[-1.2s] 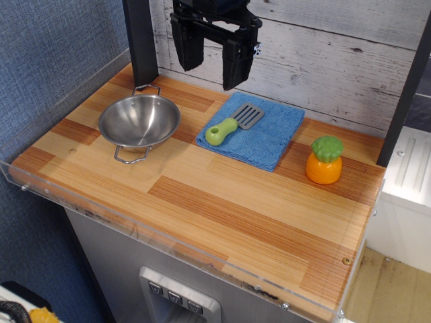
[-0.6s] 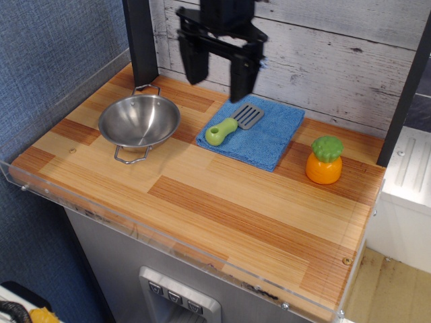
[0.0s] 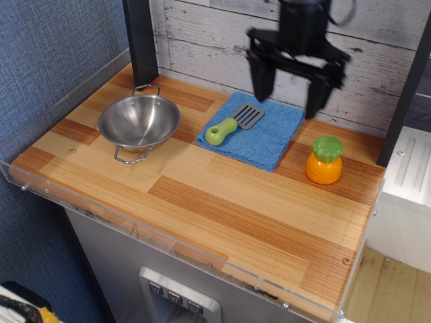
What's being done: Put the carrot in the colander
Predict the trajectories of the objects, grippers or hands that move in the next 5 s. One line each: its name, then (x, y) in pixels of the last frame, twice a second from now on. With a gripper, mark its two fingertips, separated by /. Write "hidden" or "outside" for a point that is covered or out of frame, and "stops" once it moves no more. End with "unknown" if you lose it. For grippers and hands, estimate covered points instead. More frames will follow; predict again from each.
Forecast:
orange toy carrot: (325, 160) (325, 160) (325, 160) (325, 160) (325, 161) (321, 153) (289, 123) (219, 97) (162, 92) (141, 97) (129, 106)
black robot gripper: (262, 100)/(310, 118) (294, 123)/(346, 142) (299, 134)/(350, 154) (305, 145)/(354, 166) (308, 151)/(347, 167) (304, 141)/(337, 154) (271, 110)/(304, 122) (199, 85)/(231, 97) (141, 82)/(172, 92) (121, 89)/(150, 96) (110, 98)/(138, 105)

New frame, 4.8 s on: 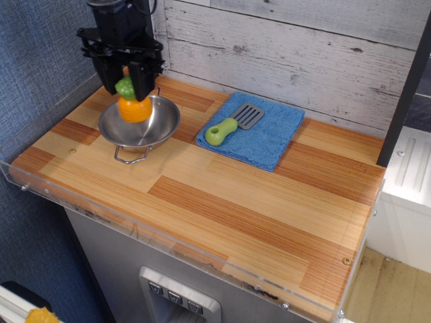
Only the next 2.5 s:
orange toy carrot: (133, 101) (127, 113) (133, 125) (138, 126) stops
black robot gripper: (113, 93)/(141, 100) (108, 106)/(136, 113) (115, 118)/(142, 125) (118, 121)/(155, 131) (138, 88)/(178, 101) (176, 63)/(218, 84)

